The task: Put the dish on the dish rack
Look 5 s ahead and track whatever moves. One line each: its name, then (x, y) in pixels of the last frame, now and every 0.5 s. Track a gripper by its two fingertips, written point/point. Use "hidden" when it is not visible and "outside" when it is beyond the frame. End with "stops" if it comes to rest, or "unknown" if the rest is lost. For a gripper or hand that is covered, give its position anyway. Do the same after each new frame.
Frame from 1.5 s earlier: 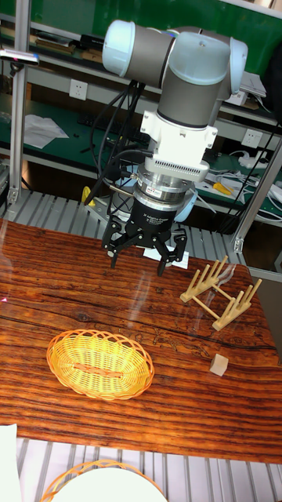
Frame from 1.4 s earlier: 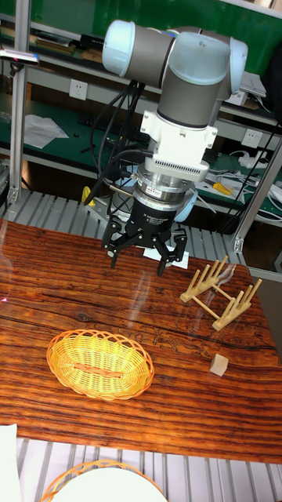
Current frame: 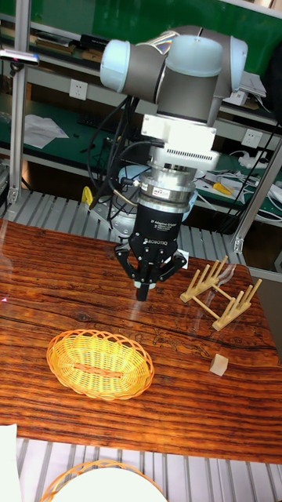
black two-finger gripper: (139, 300)/(144, 301) (135, 294)/(140, 295) (132, 289)/(136, 288) (128, 285)/(132, 283) (124, 286)/(127, 284) (120, 293)/(123, 291) (116, 300)/(119, 298) (112, 308)/(115, 304) (106, 317)/(112, 309) (101, 326)/(108, 315) (98, 334)/(105, 319)

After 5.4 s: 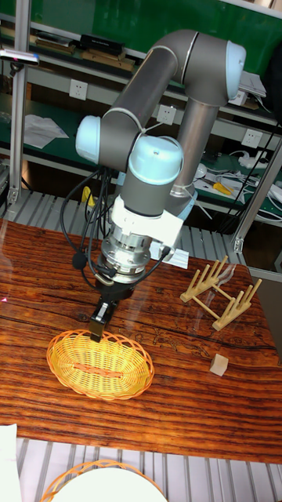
black two-finger gripper: (95, 340)/(102, 322) (90, 340)/(98, 322) (92, 340)/(100, 322) (99, 340)/(107, 322) (106, 340)/(114, 322) (110, 337)/(115, 320) (114, 334)/(116, 318) (112, 334)/(113, 320) (105, 337)/(107, 323) (99, 340)/(102, 327) (97, 345)/(98, 339)

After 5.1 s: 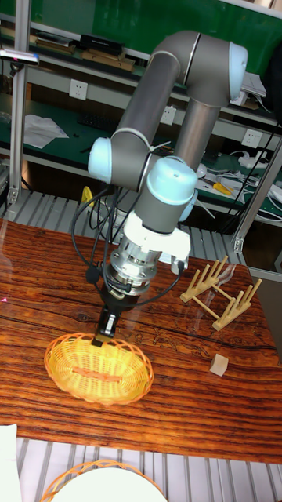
yellow oval wicker dish: (99, 369) (101, 363) (104, 357) (108, 350) (122, 338) (145, 330) (166, 319) (176, 301) (185, 287) (184, 283) (183, 279)
black two-finger gripper: (97, 345)/(98, 341) (102, 336)/(103, 332) (107, 326)/(109, 323) (114, 317)/(116, 313) (131, 307)/(133, 304) (154, 300)/(156, 297) (175, 291)/(177, 288) (187, 275)/(189, 272) (197, 262)/(199, 260) (196, 260)/(199, 257) (195, 257)/(198, 255)

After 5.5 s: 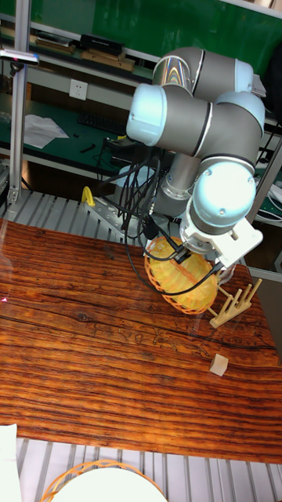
yellow oval wicker dish: (182, 275) (180, 279) (178, 284) (176, 289) (173, 291) (174, 290) (179, 284) (195, 282) (216, 281) (226, 280) (228, 278)
black two-finger gripper: (195, 255)/(197, 252) (193, 258)/(196, 255) (192, 262)/(194, 260) (190, 266)/(193, 263) (187, 268)/(190, 265) (188, 266)/(191, 263) (193, 259)/(196, 256) (208, 254)/(210, 251) (228, 251)/(231, 248) (238, 248)/(240, 246) (239, 246)/(242, 244)

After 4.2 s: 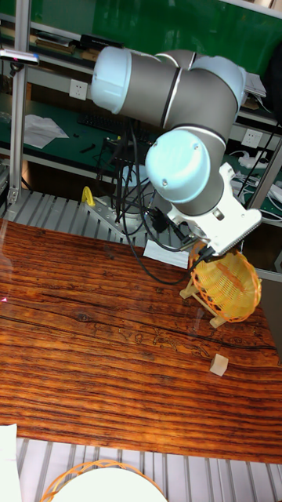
yellow oval wicker dish: (225, 281) (227, 279) (228, 277) (230, 275) (231, 268) (236, 265) (243, 262) (247, 260) (248, 261) (245, 263) (241, 266)
black two-finger gripper: (237, 249)/(239, 247) (238, 247)/(241, 245) (240, 246)/(243, 243) (242, 244)/(245, 241) (243, 238)/(246, 236) (249, 236)/(252, 233) (256, 233)/(259, 230) (260, 231)/(263, 229) (261, 232)/(263, 230) (257, 235)/(260, 233) (252, 239)/(254, 236)

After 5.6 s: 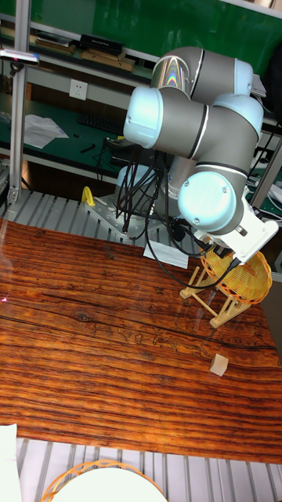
yellow oval wicker dish: (236, 269) (235, 270) (234, 270) (234, 270) (233, 270) (231, 271) (229, 272) (229, 273) stops
black two-finger gripper: (245, 243)/(248, 240) (244, 244)/(247, 241) (244, 244)/(246, 241) (243, 244)/(246, 241) (242, 244)/(245, 241) (240, 245)/(243, 242) (239, 245)/(242, 243) stops

